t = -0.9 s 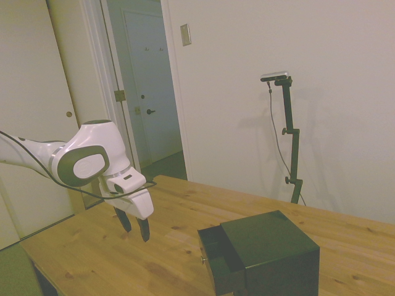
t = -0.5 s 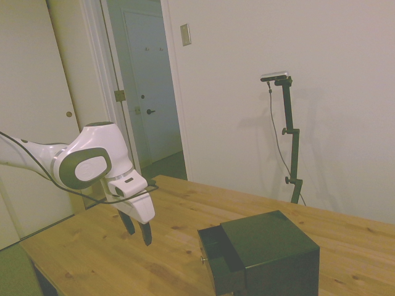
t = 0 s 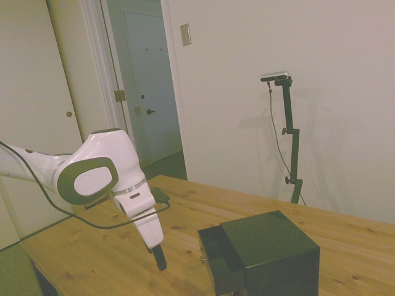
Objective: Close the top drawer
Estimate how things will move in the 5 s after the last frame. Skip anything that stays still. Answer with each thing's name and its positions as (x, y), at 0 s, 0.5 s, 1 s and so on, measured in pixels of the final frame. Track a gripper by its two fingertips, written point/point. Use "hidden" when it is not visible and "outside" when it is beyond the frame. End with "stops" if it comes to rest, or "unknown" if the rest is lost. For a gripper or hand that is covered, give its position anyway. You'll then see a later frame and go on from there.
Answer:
dark top drawer with metal knob: (236, 255) (236, 255) (236, 255) (236, 255) (237, 254) (242, 254) (248, 253) (254, 251) (261, 250) (267, 248) (270, 248)
gripper: (163, 267)/(153, 251) (183, 281)/(174, 259) (191, 283)/(182, 261) (193, 279)/(186, 263) (200, 275)/(196, 267) (204, 269)/(203, 269) (212, 270)/(212, 270) (223, 273)/(223, 273) (230, 271)/(230, 271) (240, 268)/(240, 268) (246, 268)/(246, 268)

